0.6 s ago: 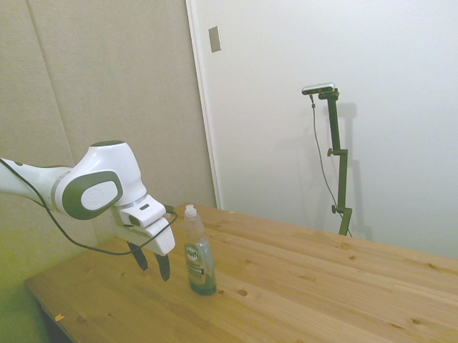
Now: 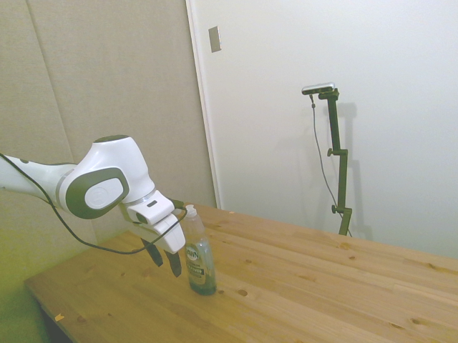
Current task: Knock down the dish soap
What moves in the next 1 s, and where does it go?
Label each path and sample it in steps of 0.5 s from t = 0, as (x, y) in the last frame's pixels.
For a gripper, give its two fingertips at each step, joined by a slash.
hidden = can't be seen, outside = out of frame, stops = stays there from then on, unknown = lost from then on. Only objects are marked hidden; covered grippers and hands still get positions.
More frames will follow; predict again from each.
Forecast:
gripper: (178, 271)/(160, 260) (181, 263)/(170, 256) (186, 247)/(184, 246)

